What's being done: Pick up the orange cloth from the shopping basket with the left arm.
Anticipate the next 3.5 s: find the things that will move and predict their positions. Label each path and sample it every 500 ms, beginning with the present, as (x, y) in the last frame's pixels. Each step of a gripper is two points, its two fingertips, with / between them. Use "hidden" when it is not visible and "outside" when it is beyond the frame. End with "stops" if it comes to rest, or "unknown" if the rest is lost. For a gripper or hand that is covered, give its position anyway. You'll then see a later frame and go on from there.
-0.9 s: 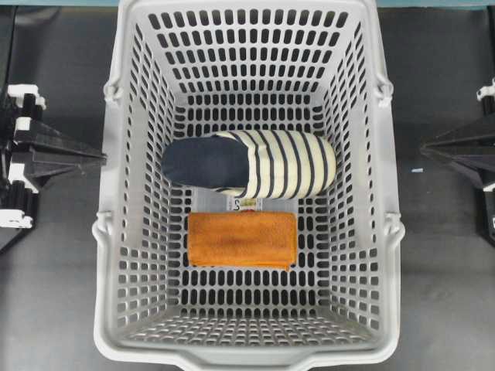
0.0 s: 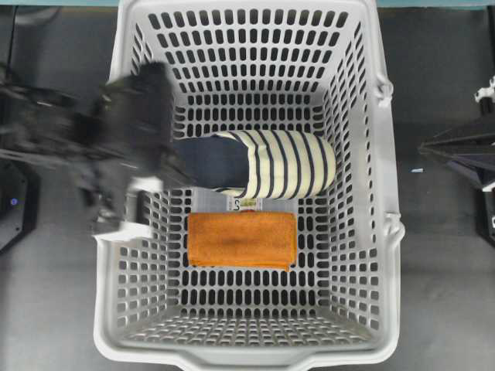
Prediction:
orange cloth: (242, 240) (242, 240) (242, 240) (244, 238) (250, 233) (256, 197) (255, 187) (253, 187)
left gripper: (147, 201)/(151, 128) (178, 223)/(181, 157) (209, 245)/(212, 187) (229, 253)/(231, 208) (230, 237)/(231, 218) (232, 187)/(233, 173) (232, 173)/(234, 160) (231, 174)/(233, 160)

